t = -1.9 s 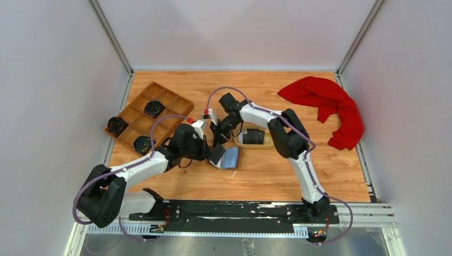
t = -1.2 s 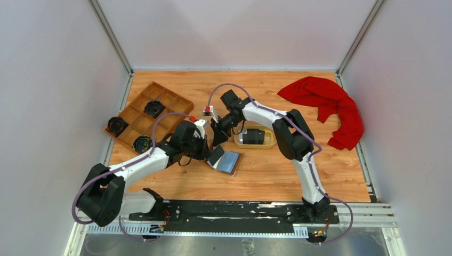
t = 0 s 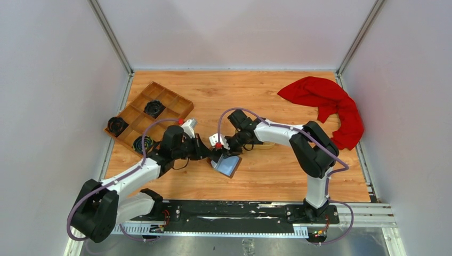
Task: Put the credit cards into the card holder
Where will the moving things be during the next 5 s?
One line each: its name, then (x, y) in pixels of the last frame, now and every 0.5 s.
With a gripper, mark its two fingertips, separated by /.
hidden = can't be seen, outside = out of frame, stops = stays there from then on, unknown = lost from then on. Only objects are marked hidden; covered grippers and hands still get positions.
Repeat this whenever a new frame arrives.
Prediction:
brown card holder with clear sleeves: (225, 164) (220, 162) (215, 159) (211, 157) (211, 158) (212, 159) (212, 160) (213, 160) (213, 160) (214, 157) (222, 160)
robot's left gripper: (212, 153)/(212, 153) (208, 149)/(208, 149) (203, 149)/(203, 149) (205, 154)/(205, 154) (207, 154)/(207, 154) (208, 155)/(208, 155) (208, 155)/(208, 155) (202, 150)/(210, 152) (197, 155)/(209, 157) (204, 154)/(204, 154) (218, 160)/(218, 160)
robot's right gripper: (224, 158)/(223, 156) (217, 155)/(217, 153) (216, 155)/(215, 148) (217, 149)/(214, 141) (216, 150)/(213, 143) (215, 146)/(214, 144) (216, 150)/(214, 147) (217, 149)/(217, 149) (217, 149)/(217, 149) (219, 147)/(219, 147) (240, 147)/(240, 147)

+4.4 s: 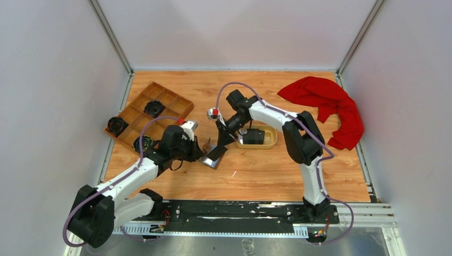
brown card holder with clear sleeves: (213, 156) (221, 159) (229, 162) (236, 165) (236, 165) (236, 166) (236, 166) (233, 168) stops
black credit card: (217, 153) hidden hidden hidden hidden hidden hidden (236, 158) (236, 158) (237, 159) (240, 158)
robot's left gripper: (203, 154)/(203, 154) (216, 159)/(216, 159) (221, 161)/(221, 161) (221, 160)/(221, 160) (221, 160)/(221, 160) (222, 161)/(222, 161) (219, 159)/(226, 161) (221, 160)/(230, 165) (222, 163)/(226, 165) (223, 162)/(223, 162) (225, 163)/(226, 163)
robot's right gripper: (218, 147)/(218, 147) (238, 144)/(238, 144) (249, 161)/(249, 161) (252, 163)/(252, 163) (254, 161)/(254, 161) (247, 155)/(247, 155) (244, 157)/(244, 157) (240, 154)/(240, 154) (239, 155)/(239, 155) (240, 154)/(240, 154) (244, 151)/(244, 151)

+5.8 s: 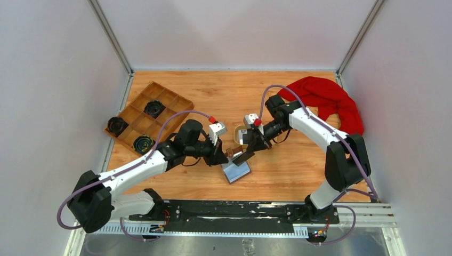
brown card holder with clear sleeves: (235, 166) (236, 164) (239, 160) (237, 158) (237, 157) (236, 156) (236, 156) (235, 155) (233, 154) (232, 156) (231, 159)
black credit card: (243, 158) (243, 159) (239, 158) (238, 156) (237, 156) (237, 156) (237, 157) (236, 157) (234, 157) (233, 160) (231, 162)
robot's left gripper: (228, 161)/(228, 161) (230, 160)/(230, 160) (232, 155)/(232, 155) (228, 153)/(228, 153) (230, 151)/(230, 151) (231, 151)/(231, 151) (229, 151)/(229, 151) (231, 151)/(231, 151) (229, 150)/(229, 150) (228, 151)/(228, 151) (225, 153)/(225, 153)
robot's right gripper: (246, 152)/(246, 152) (246, 154)/(246, 154) (243, 154)/(243, 154) (242, 151)/(242, 151) (241, 152)/(241, 152) (240, 153)/(240, 153) (241, 154)/(241, 154) (241, 153)/(241, 153) (240, 153)/(240, 153) (237, 155)/(237, 155) (234, 159)/(234, 159)

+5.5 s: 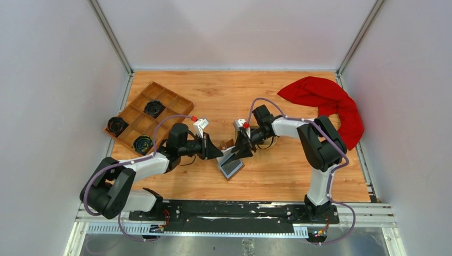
brown card holder with clear sleeves: (230, 161) (223, 162) (218, 161) (217, 159) (216, 159) (216, 160) (220, 160) (226, 159) (232, 159) (238, 155) (240, 152)
black credit card: (230, 165) (224, 165) (221, 164) (221, 161) (221, 161) (221, 162) (225, 162) (231, 161) (237, 160) (244, 157) (245, 153)
tan oval tray: (254, 136) (254, 136) (254, 136) (254, 136) (254, 136) (254, 136) (254, 134) (253, 130) (253, 127) stops
robot's left gripper: (223, 154)/(223, 154) (218, 158)/(218, 158) (207, 158)/(209, 157) (206, 161)/(206, 161) (206, 156)/(206, 156) (206, 159)/(206, 159) (209, 160)/(209, 160) (215, 160)/(215, 160) (221, 158)/(221, 158) (228, 155)/(228, 155) (231, 150)/(231, 150)
robot's right gripper: (234, 158)/(232, 153) (238, 155)/(234, 145) (241, 160)/(240, 153) (230, 163)/(232, 161) (226, 159)/(230, 159) (225, 156)/(229, 158) (229, 150)/(236, 148) (245, 157)/(251, 157) (244, 145)/(249, 144) (247, 144)/(253, 143) (248, 150)/(253, 151)

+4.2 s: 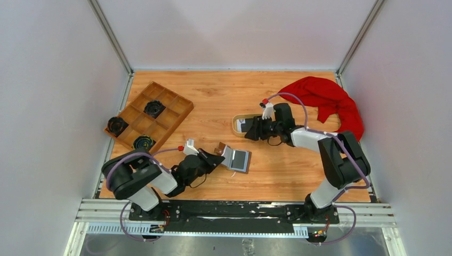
brown card holder with clear sleeves: (234, 158) (239, 154) (241, 151) (241, 152) (242, 153) (244, 155) (244, 155) (243, 155) stops
black credit card: (239, 160) (245, 155) (246, 152) (246, 153) (246, 154) (244, 154) hidden hidden hidden hidden hidden
robot's left gripper: (224, 157)/(224, 157) (231, 153)/(231, 153) (231, 150)/(231, 150) (231, 151)/(231, 151) (232, 152)/(232, 152) (234, 153)/(234, 153) (235, 154)/(235, 153) (232, 156)/(233, 155) (227, 160)/(229, 158) (221, 160)/(224, 158) (214, 150)/(223, 149)
robot's right gripper: (245, 136)/(251, 135) (248, 148)/(254, 148) (247, 152)/(253, 154) (247, 153)/(252, 155) (246, 152)/(251, 154) (244, 148)/(247, 150) (239, 148)/(241, 150) (236, 148)/(239, 150) (236, 149)/(238, 150) (236, 151)/(237, 152) (233, 155)/(234, 155)

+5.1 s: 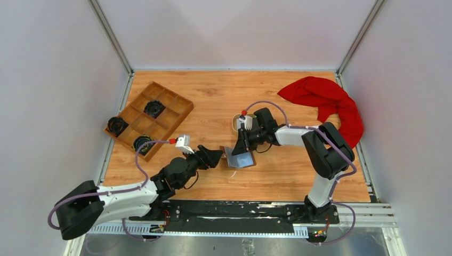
robot's left gripper: (210, 150)/(222, 150) (207, 148)/(221, 149) (213, 137)/(225, 139) (241, 144)/(245, 145) (233, 157)/(236, 157) (228, 160)/(232, 161) (227, 158)/(234, 159) (227, 158)/(234, 159) (227, 157)/(234, 159) (228, 155)/(236, 156) (230, 150)/(238, 152)
robot's right gripper: (232, 154)/(234, 153) (234, 151)/(236, 151) (237, 142)/(238, 140) (250, 138)/(251, 136) (251, 118)/(257, 109) (251, 122)/(259, 118) (243, 126)/(255, 122) (243, 124)/(257, 119) (242, 122)/(252, 119) (242, 122)/(255, 118) (242, 122)/(255, 118)

